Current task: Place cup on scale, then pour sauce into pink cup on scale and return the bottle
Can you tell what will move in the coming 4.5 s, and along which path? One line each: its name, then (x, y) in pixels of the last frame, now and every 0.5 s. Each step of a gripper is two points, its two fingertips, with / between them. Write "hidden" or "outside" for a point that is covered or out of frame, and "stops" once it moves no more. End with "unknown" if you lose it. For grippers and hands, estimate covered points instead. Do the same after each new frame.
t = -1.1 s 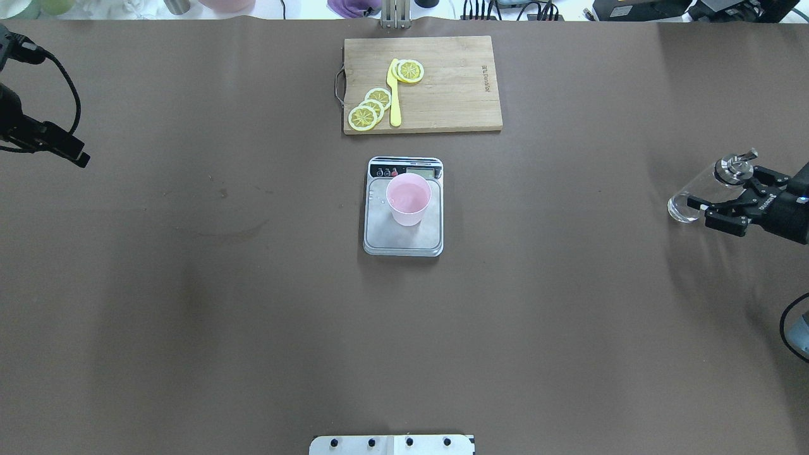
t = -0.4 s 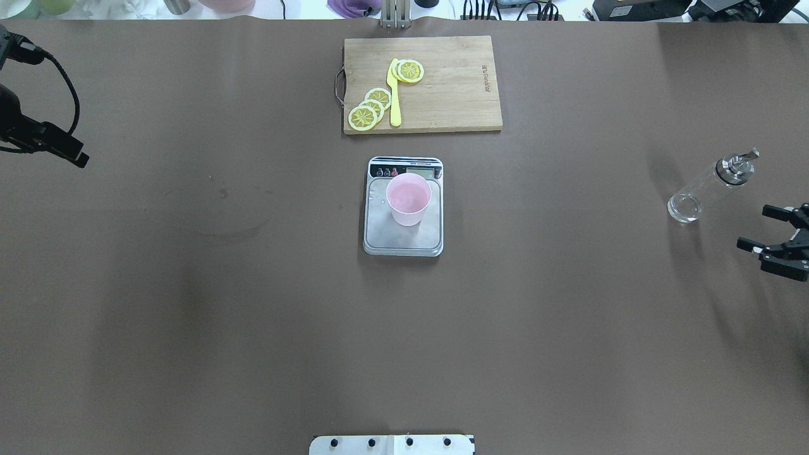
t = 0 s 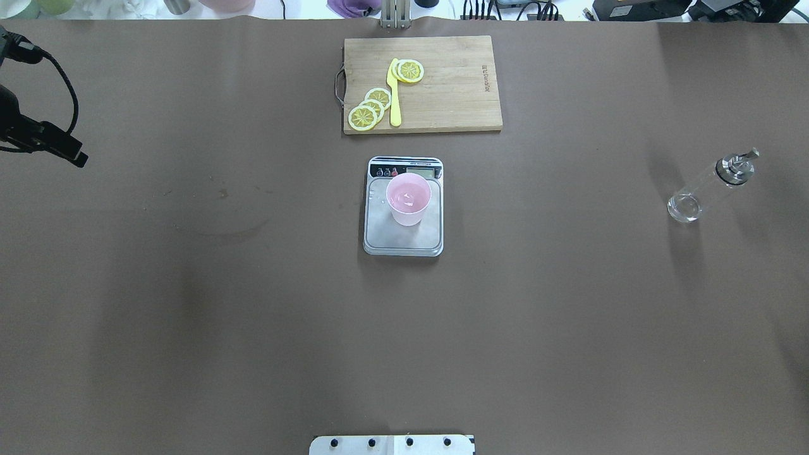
robot's left gripper: (36, 148)/(83, 162) (33, 148)/(81, 162) (31, 150)/(79, 162) (26, 154)/(75, 166) (20, 156)/(69, 168) (11, 155)/(60, 166) outside outside outside outside

